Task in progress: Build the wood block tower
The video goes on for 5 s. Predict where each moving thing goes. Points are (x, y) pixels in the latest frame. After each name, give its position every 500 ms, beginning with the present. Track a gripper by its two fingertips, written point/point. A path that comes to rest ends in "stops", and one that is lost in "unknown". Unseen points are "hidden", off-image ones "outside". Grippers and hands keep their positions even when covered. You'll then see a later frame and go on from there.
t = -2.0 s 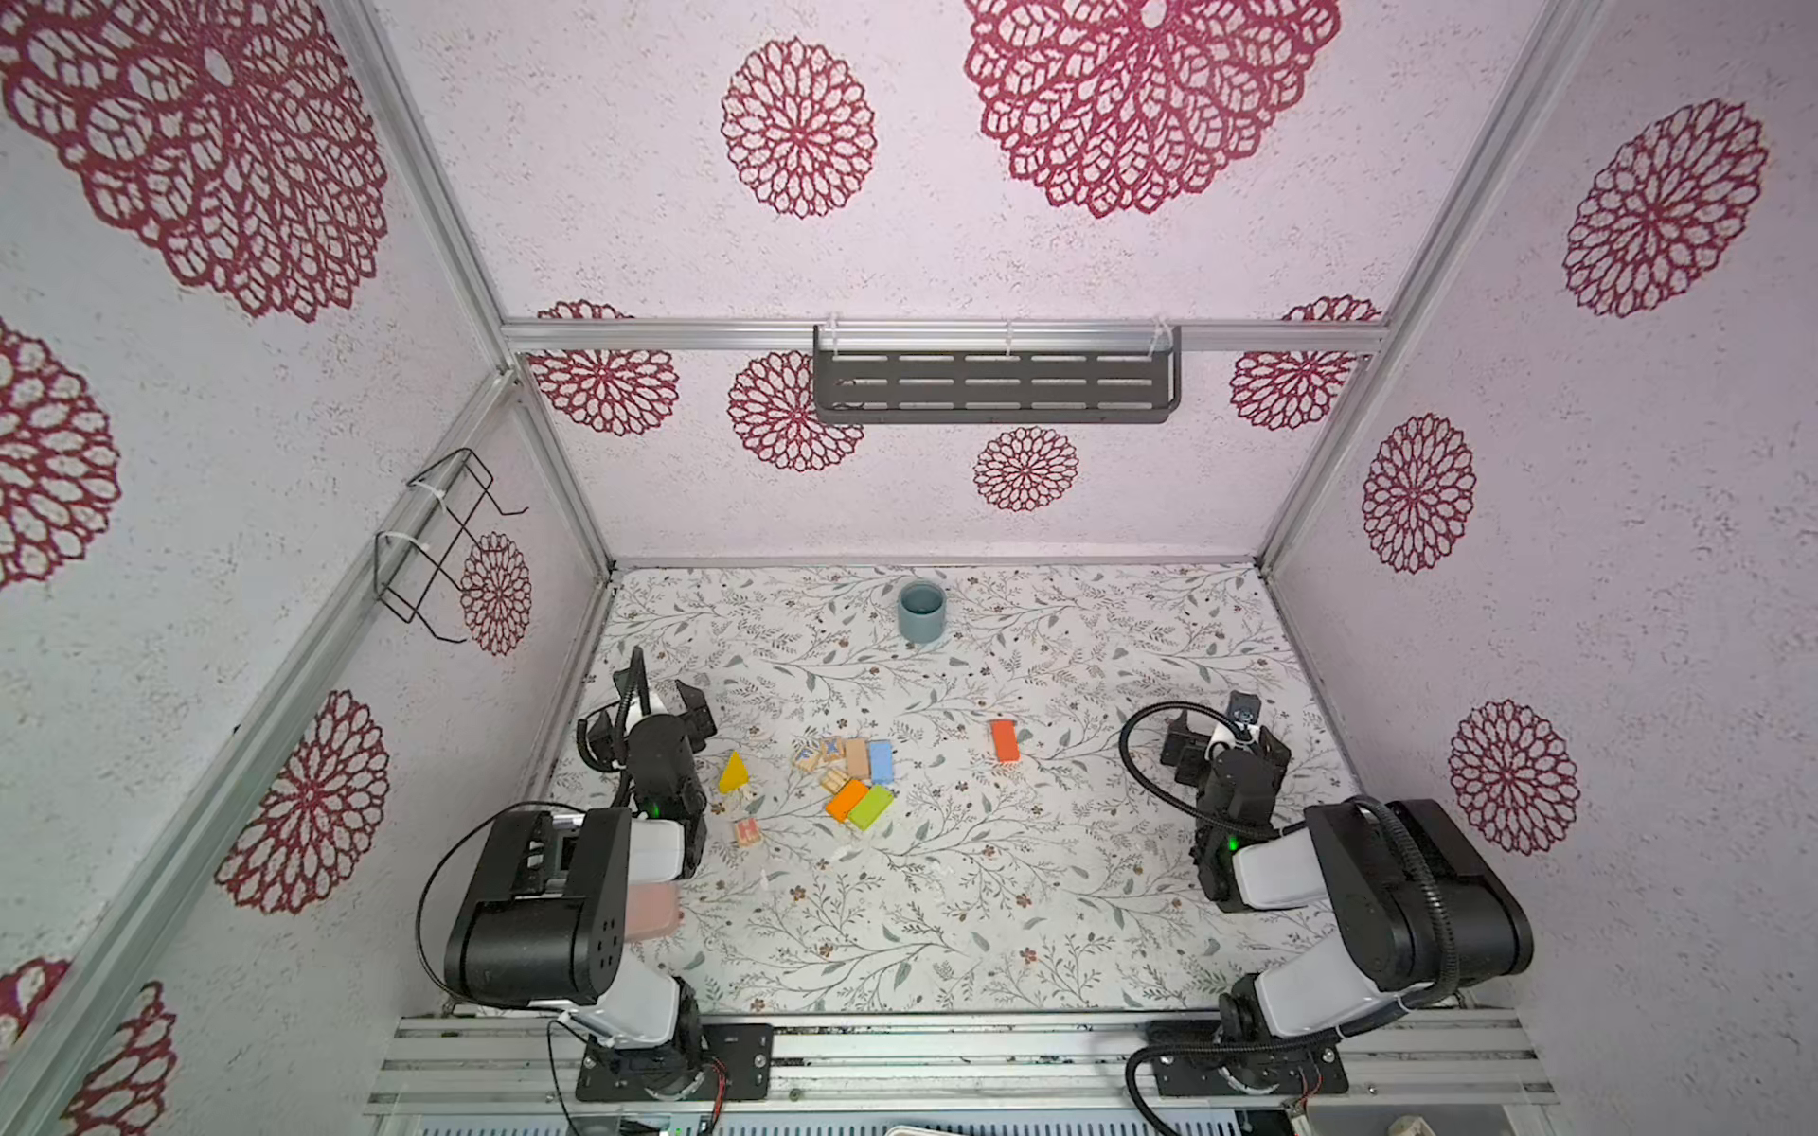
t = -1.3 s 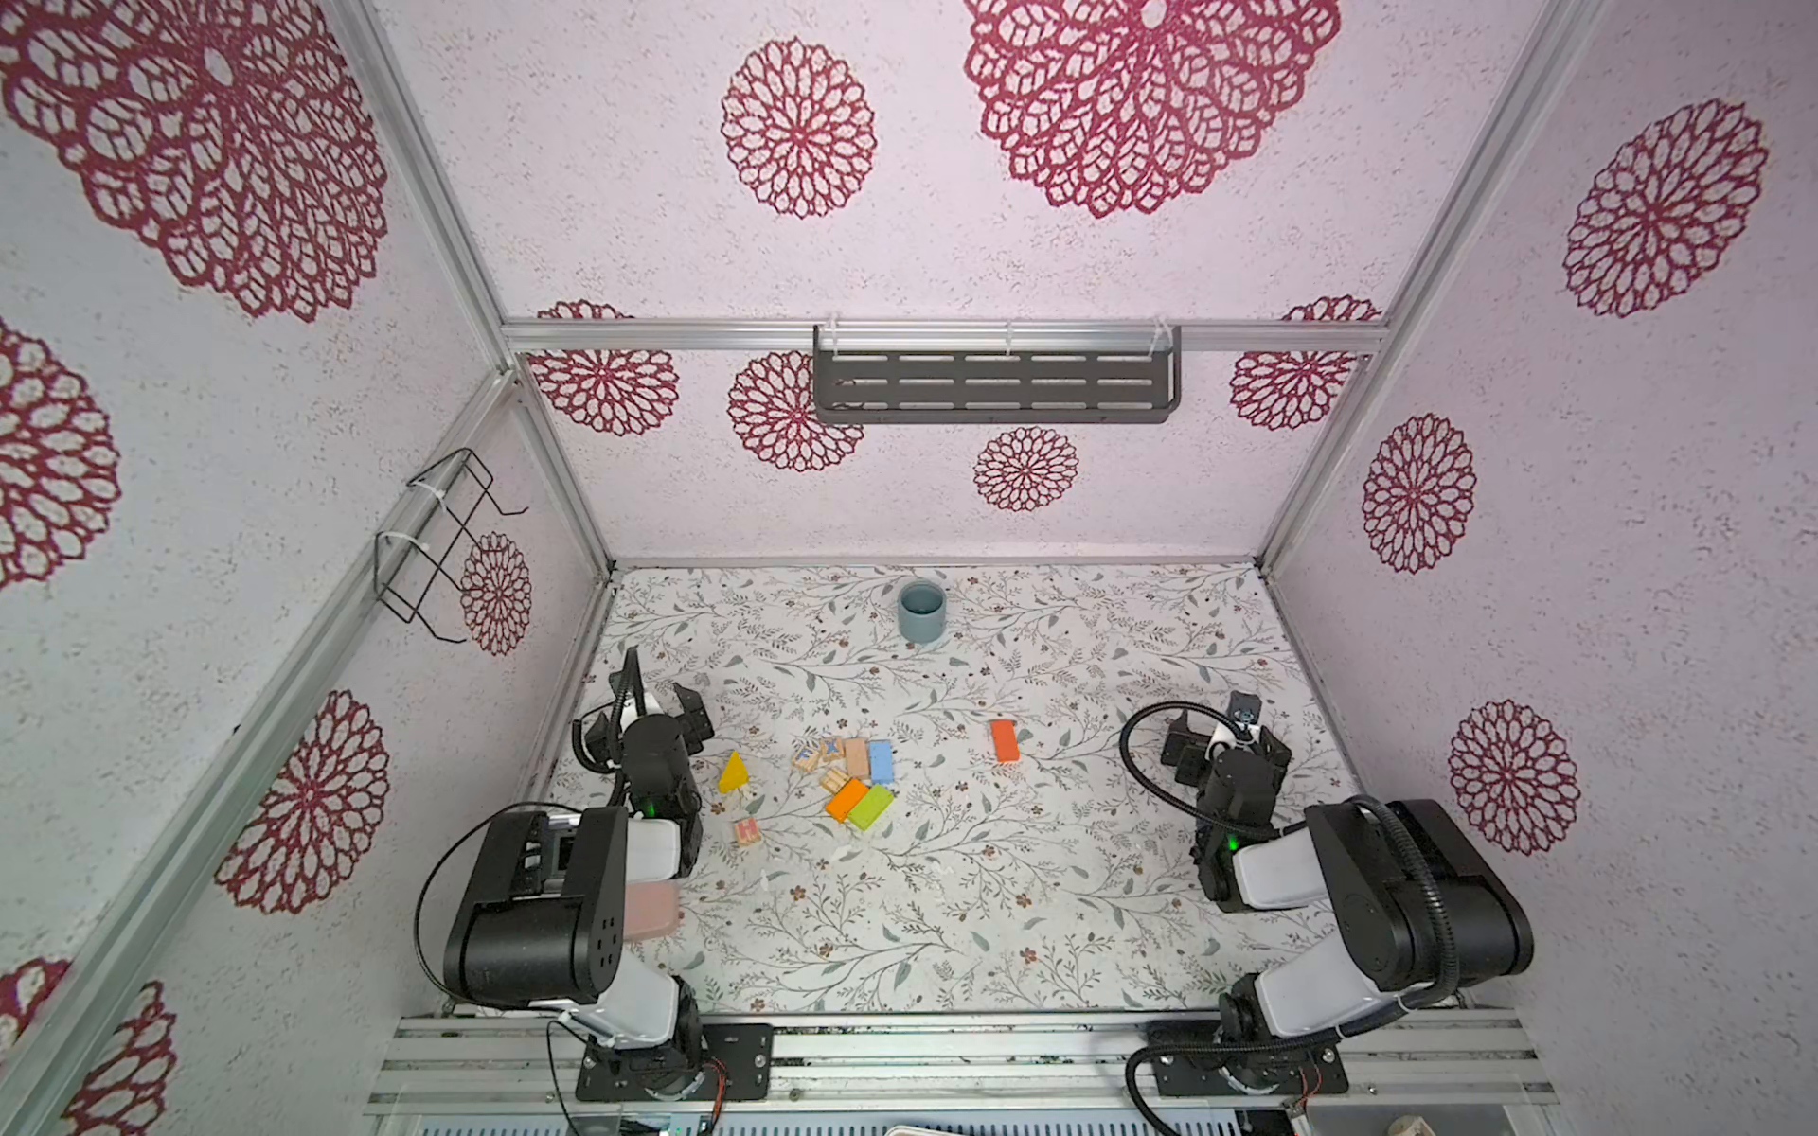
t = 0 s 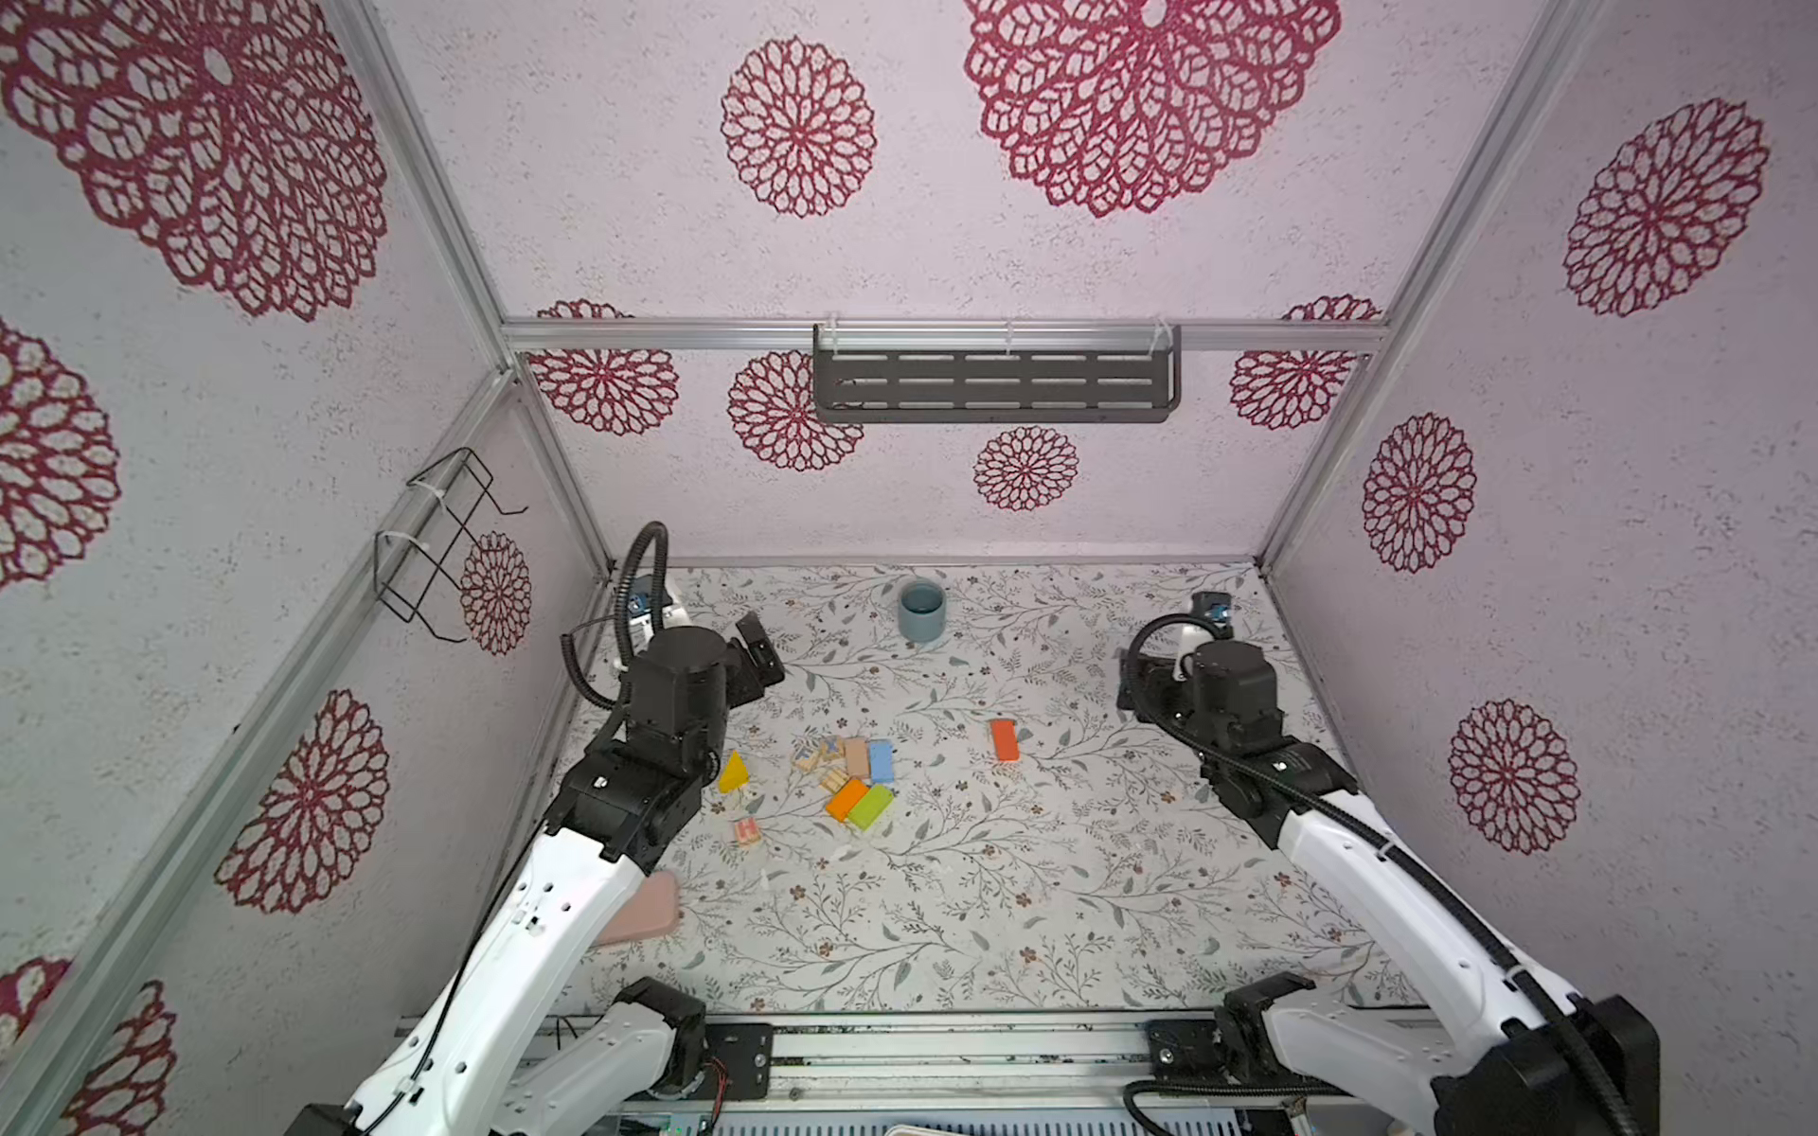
red rectangular block: (1003, 738) (1003, 738) (1003, 738) (1003, 739) (1003, 741) (1014, 761) (1022, 782) stops
robot's left gripper: (674, 649)/(755, 618) (766, 679)/(840, 658) (777, 722)/(846, 701) (753, 732)/(823, 706) (743, 743)/(812, 716) (748, 750)/(818, 724) (773, 760)/(833, 743) (796, 755)/(843, 745) (794, 743)/(829, 735) (777, 758)/(814, 749) (779, 767)/(818, 760)
robot's right gripper: (1125, 655)/(1193, 662) (1039, 712)/(1081, 709) (992, 723)/(1029, 718) (983, 737)/(1014, 731) (987, 737)/(1007, 733) (1003, 751)/(1023, 749) (1010, 782)/(1031, 782) (1004, 777)/(1033, 778) (1001, 748)/(1036, 749) (1004, 733)/(1041, 732) (1000, 737)/(1037, 734)

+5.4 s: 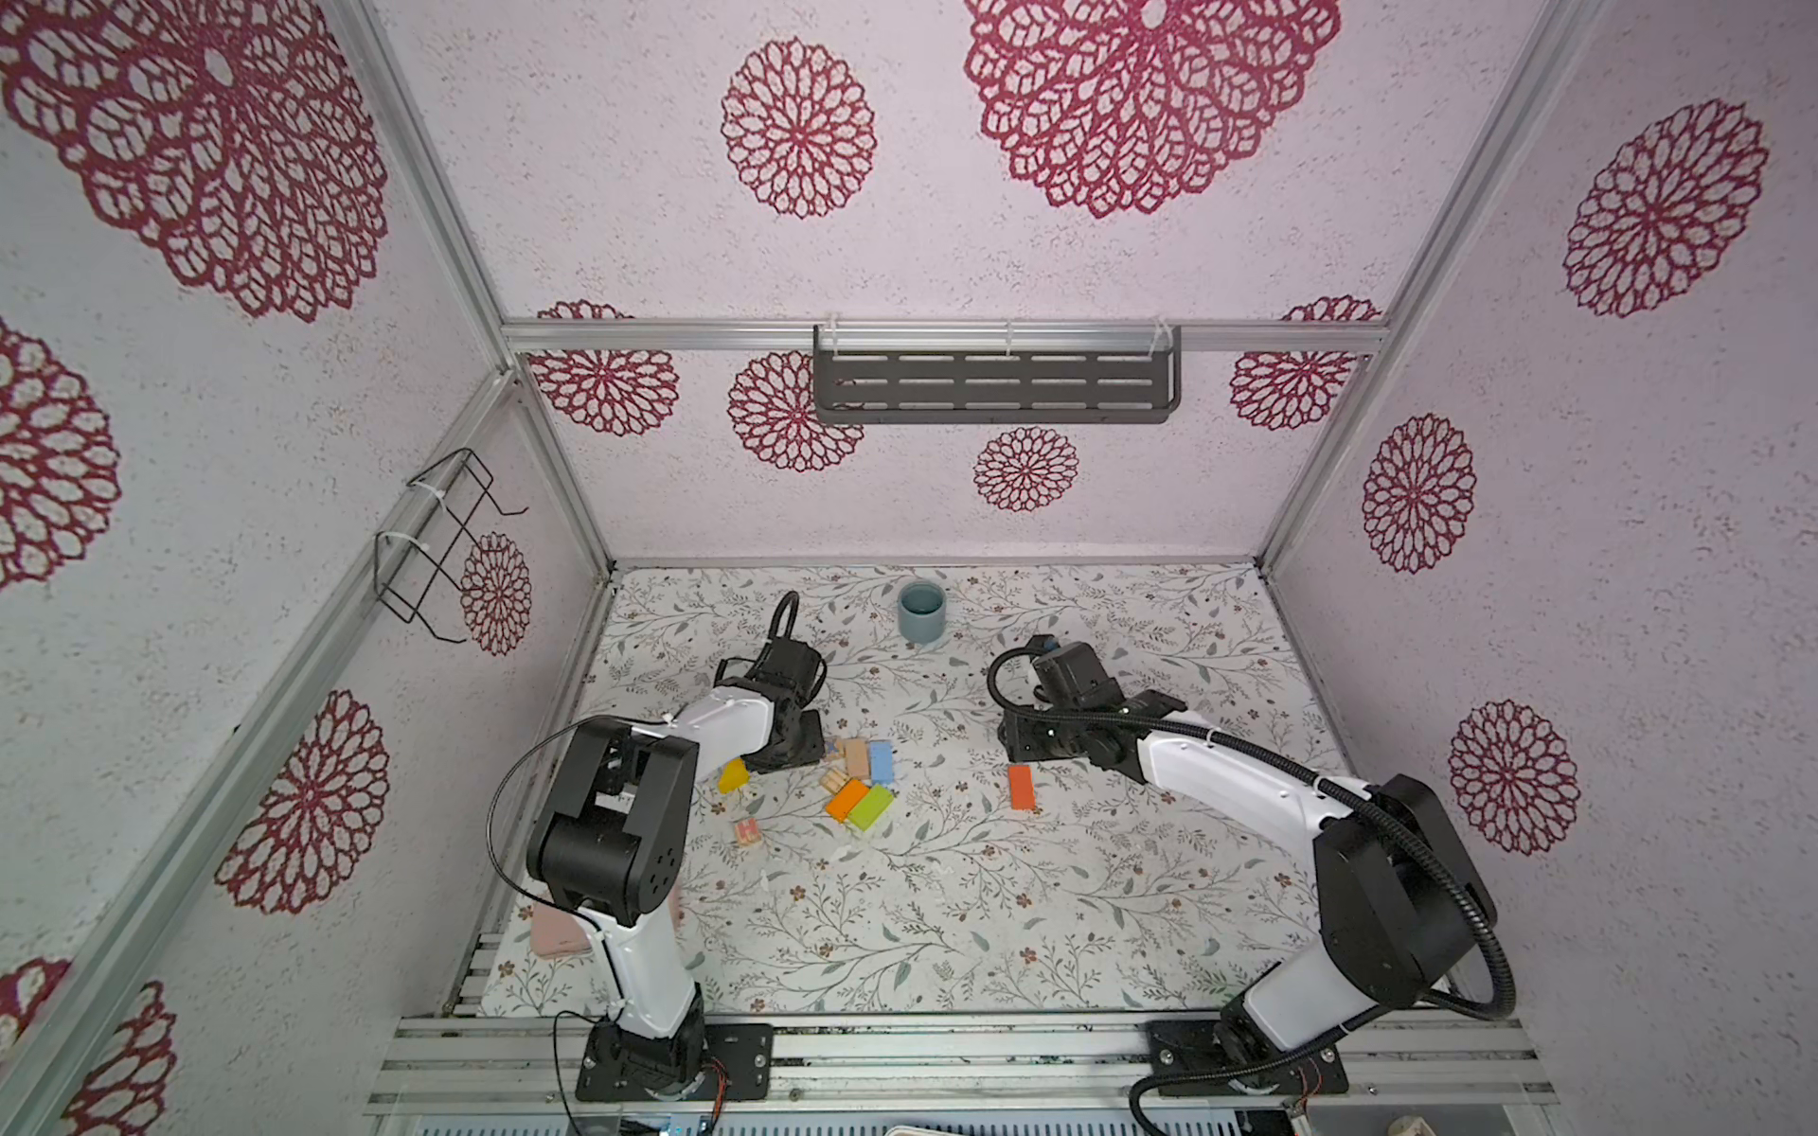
robot's left gripper: (779, 758)/(807, 752) (779, 752)/(801, 748) (833, 729)/(858, 726) (923, 727)/(947, 726) (975, 741)/(998, 738) (994, 746)/(1016, 743) (1014, 762)/(1036, 759) (1008, 763)/(1031, 760) (1007, 767)/(1029, 764) (1005, 768)/(1033, 765) (989, 772)/(1047, 765)
robot's right gripper: (1000, 733)/(1038, 731) (1002, 733)/(1039, 730) (1063, 724)/(1101, 732) (1096, 732)/(1154, 759) (1124, 725)/(1178, 761) stops

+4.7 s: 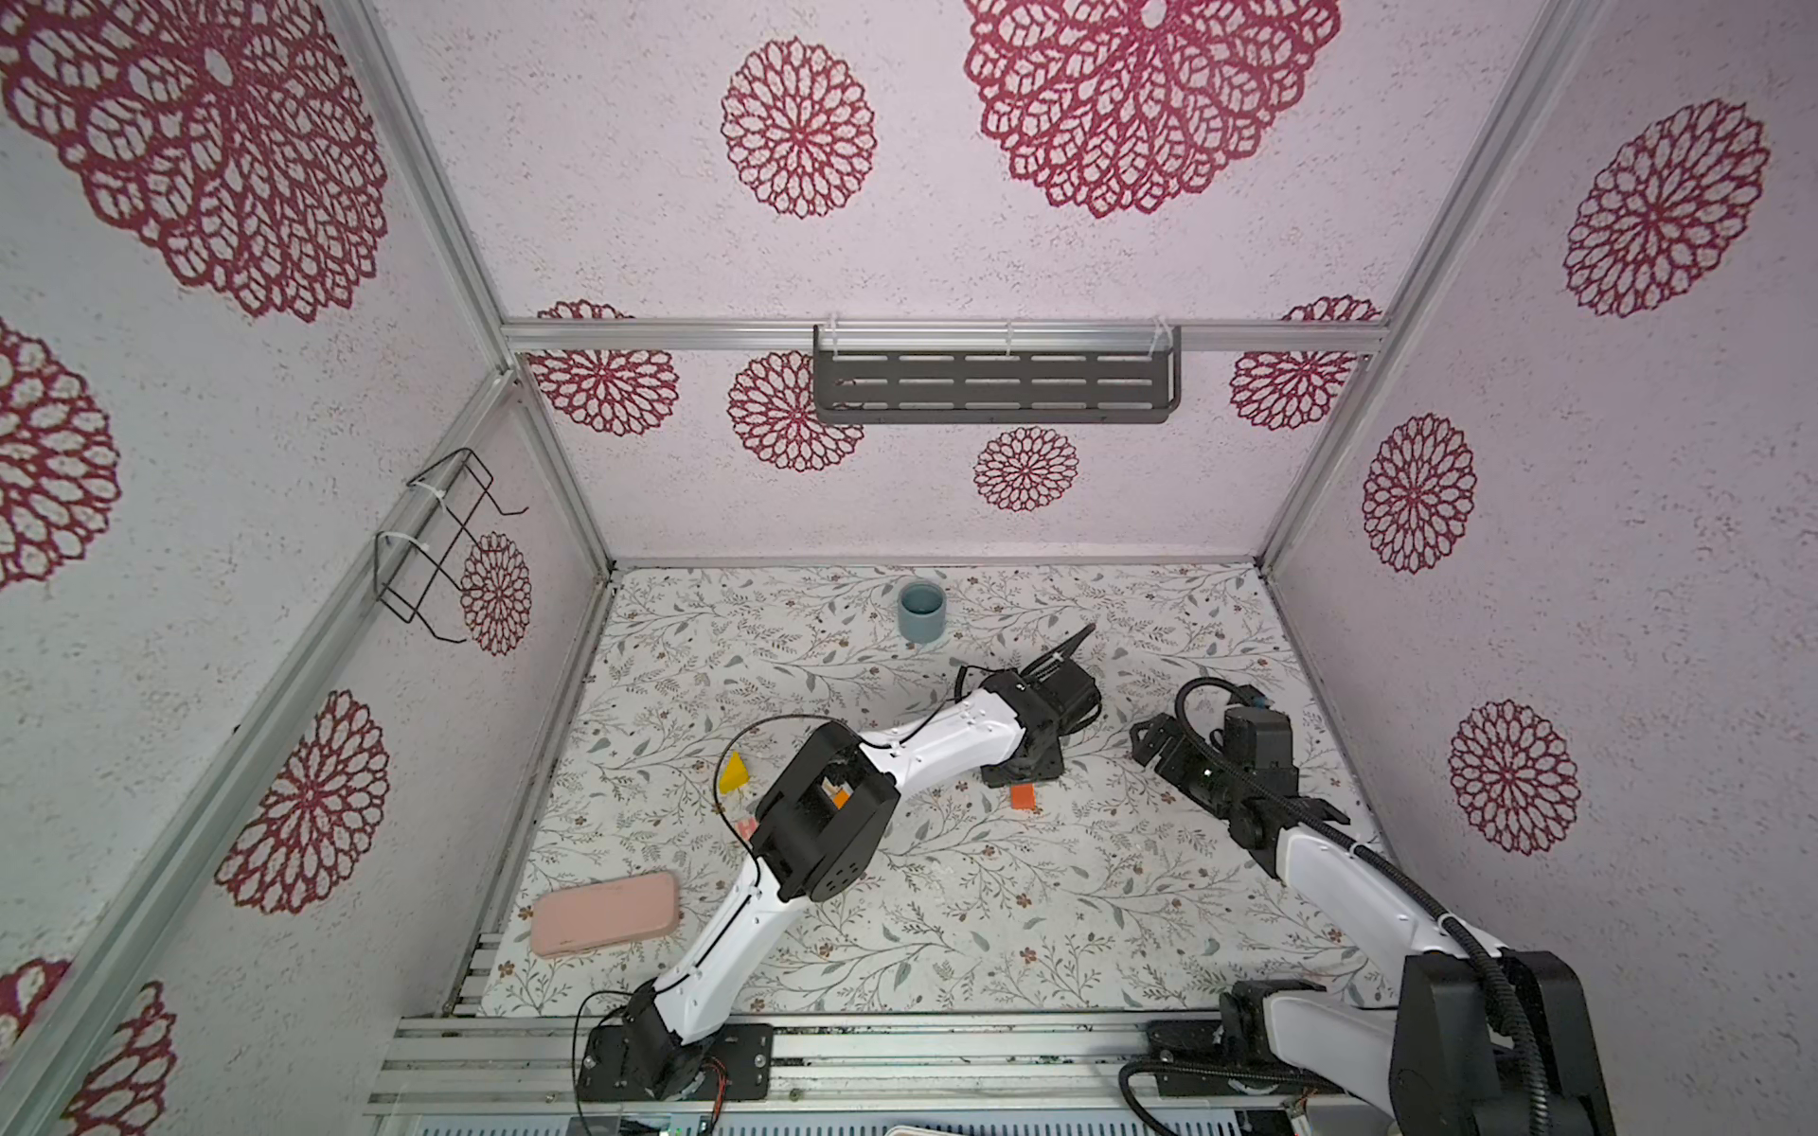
robot's left gripper: (1002, 771)/(1035, 767) (977, 766)/(1044, 760) (860, 703)/(934, 684) (710, 795)/(781, 757) (688, 836)/(752, 791) (681, 853)/(743, 805) stops
robot's right gripper: (1134, 730)/(1186, 767) (1135, 730)/(1189, 766) (1103, 698)/(1162, 717) (955, 688)/(1012, 684) (851, 708)/(893, 698) (814, 724)/(855, 713) (810, 740)/(849, 728) stops

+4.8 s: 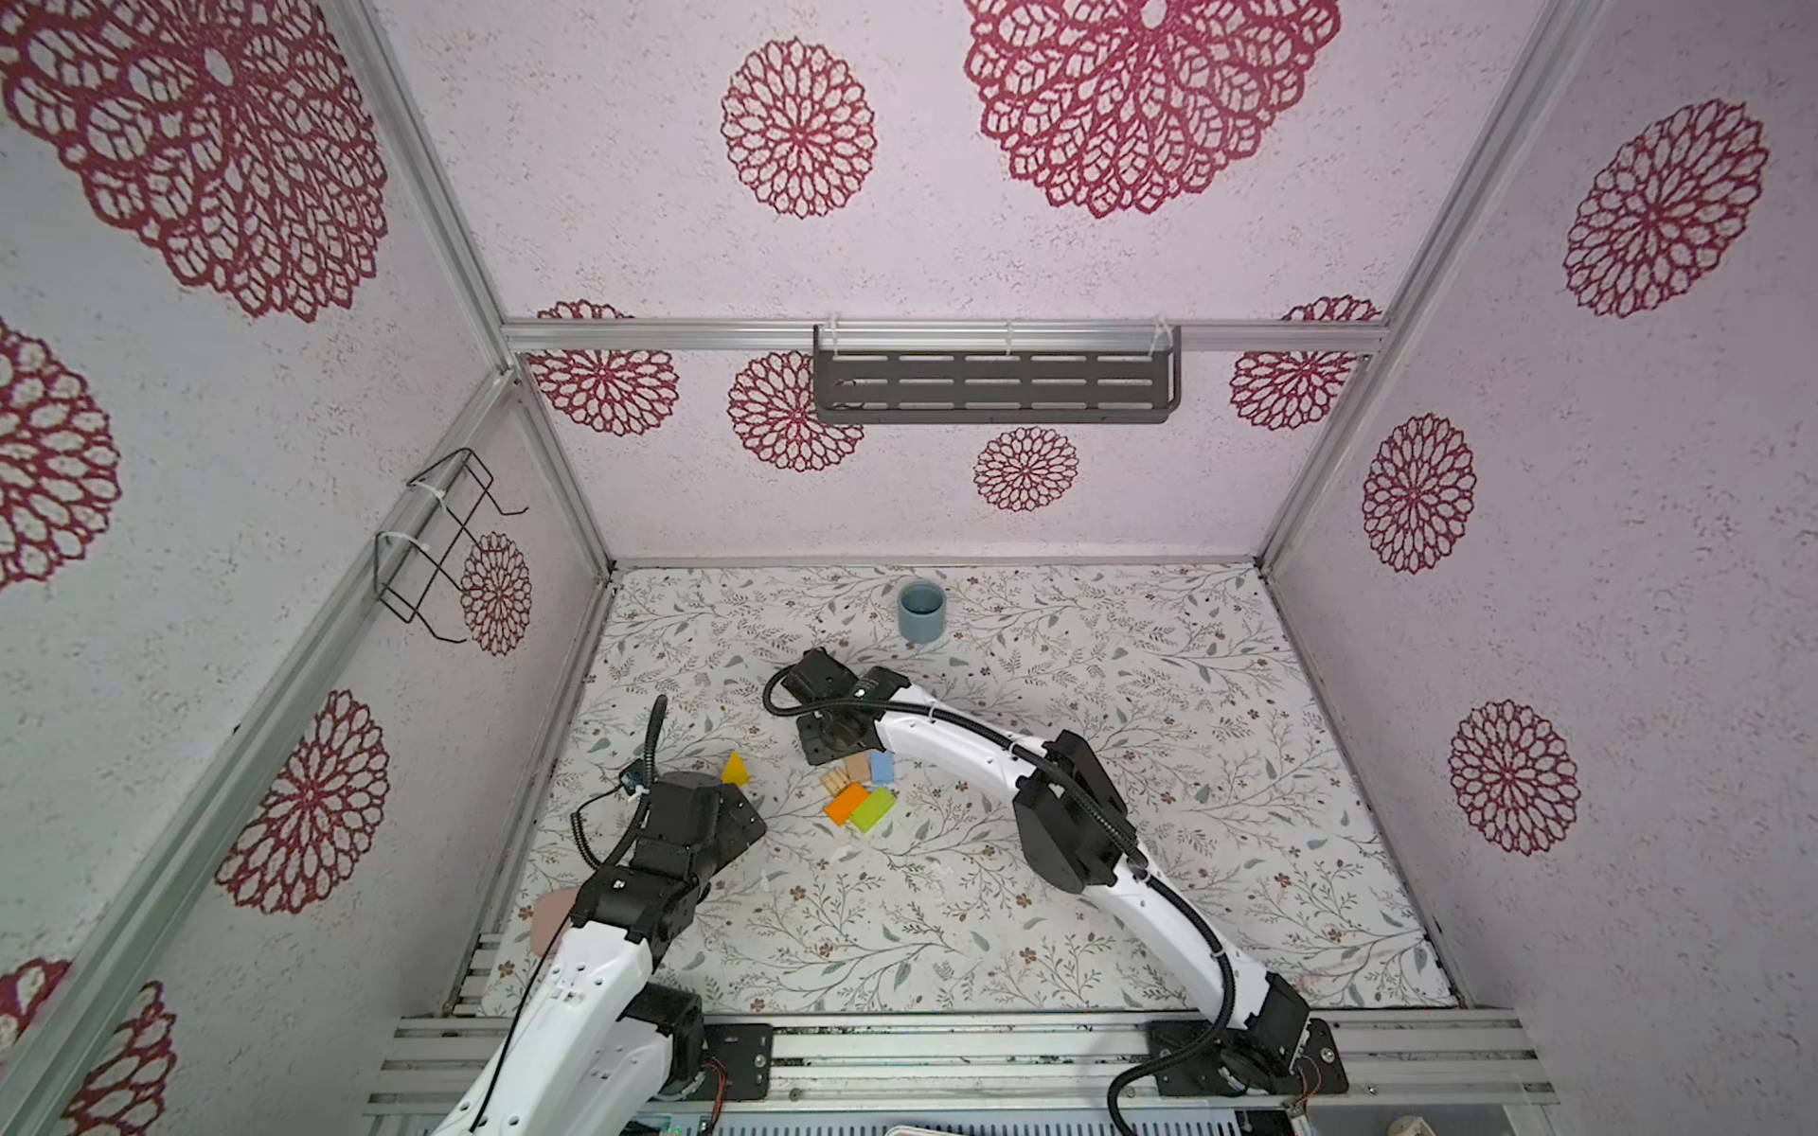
robot's left gripper: (683, 852)/(744, 804) (687, 848)/(749, 802) (690, 819)/(755, 776) (757, 776)/(826, 747) (823, 746)/(891, 727) (823, 752)/(891, 733) (821, 756)/(889, 738) (821, 758)/(889, 739) (821, 758)/(888, 740) (819, 760)/(886, 742) (826, 755)/(872, 746)
robot's right gripper: (814, 744)/(840, 736) (817, 743)/(837, 737) (828, 725)/(849, 719) (927, 725)/(950, 721) (1004, 763)/(1028, 762) (1009, 768)/(1034, 769) (1010, 776)/(1034, 777) (1011, 777)/(1037, 778) (1011, 779)/(1039, 780) (1008, 780)/(1042, 780) (1008, 760)/(1045, 760)

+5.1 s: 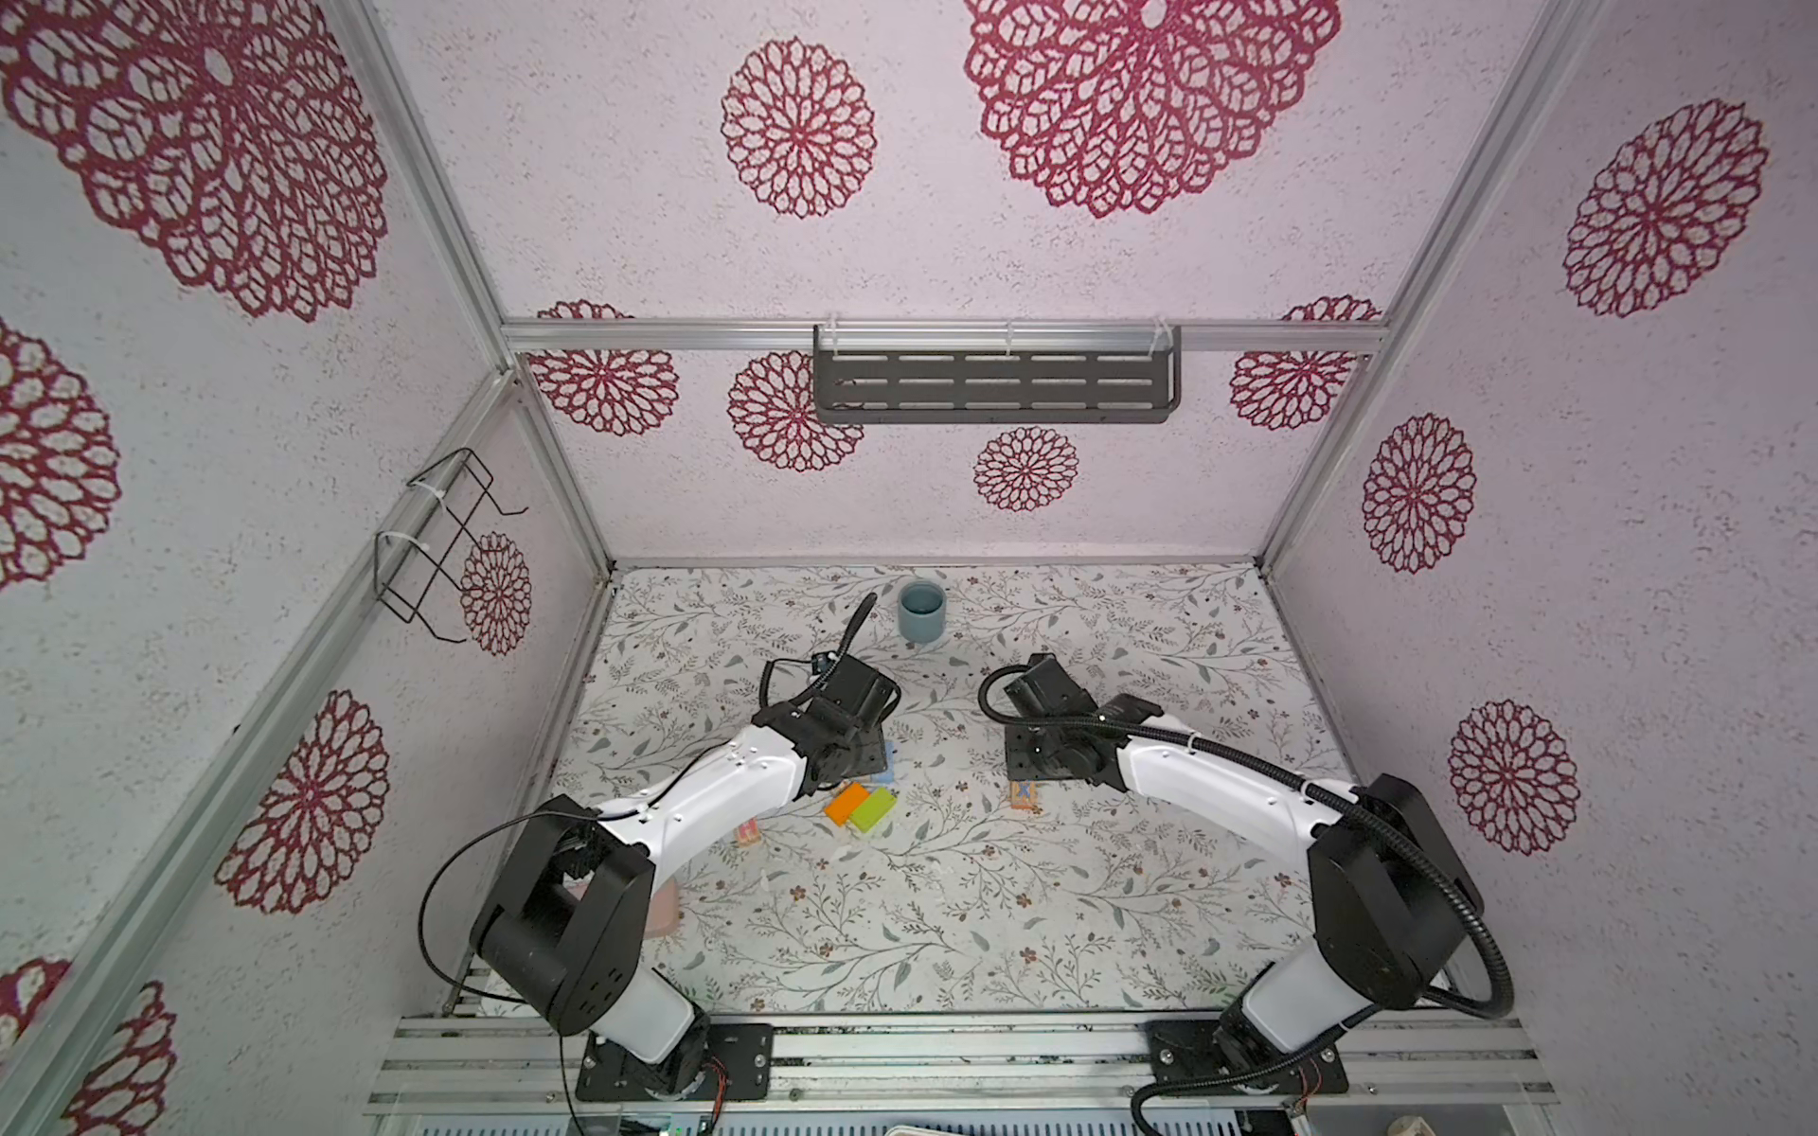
plain rectangular wood block: hidden (858, 761) hidden hidden hidden hidden hidden (923, 706) (957, 695) (979, 693) (987, 693)
robot's left gripper: (826, 753)/(870, 745) (834, 754)/(871, 750) (839, 765)/(869, 762) (849, 760)/(879, 756) (843, 763)/(869, 760) (835, 777)/(859, 775) (854, 752)/(877, 749) (914, 716)/(934, 712) (956, 715)/(975, 713) (972, 706)/(991, 705) (979, 705)/(999, 703)
robot's right gripper: (1011, 754)/(1048, 754) (1030, 747)/(1071, 747) (1031, 743)/(1072, 744) (1033, 747)/(1074, 748) (1032, 744)/(1072, 745) (1031, 744)/(1072, 746) (1039, 732)/(1077, 738) (1031, 702)/(1052, 708) (991, 682)/(1014, 689) (976, 682)/(997, 688) (978, 679)/(990, 682)

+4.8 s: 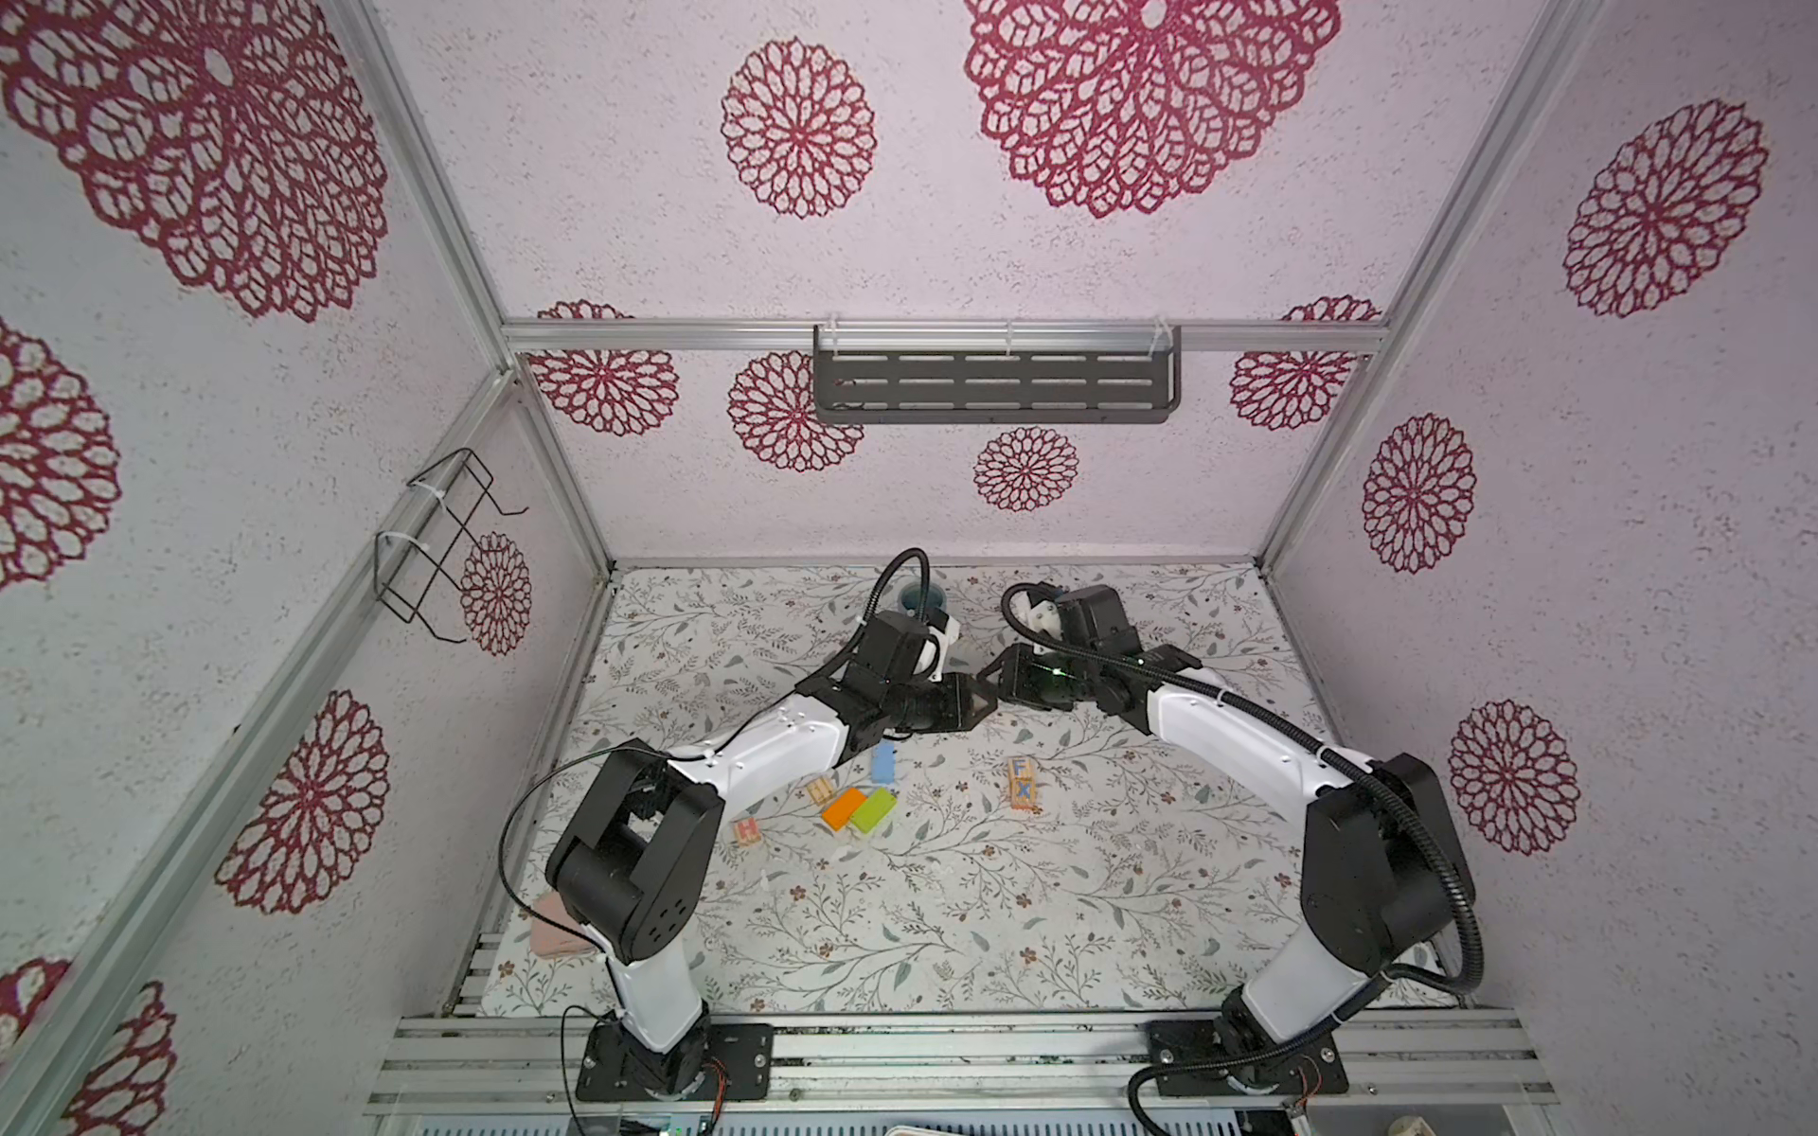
plain rectangular wood block: (983, 693) (994, 693) (1026, 711) (1059, 740) (1082, 766) (1085, 764) (1085, 764) (1085, 764) hidden hidden hidden
robot's left gripper: (978, 706)/(997, 704) (964, 707)/(1015, 702) (912, 718)/(969, 715) (884, 755)/(940, 749) (883, 757)/(939, 751) (888, 741)/(949, 739) (976, 714)/(1013, 718) (1059, 735)/(1089, 739) (1067, 752)/(1096, 755) (1070, 765)/(1098, 767) (1074, 768)/(1090, 770)
robot's right gripper: (977, 679)/(992, 684) (983, 667)/(993, 670) (1011, 676)/(1022, 676) (1057, 734)/(1069, 732) (1071, 752)/(1084, 749) (1070, 748)/(1099, 746) (1175, 730)/(1203, 747) stops

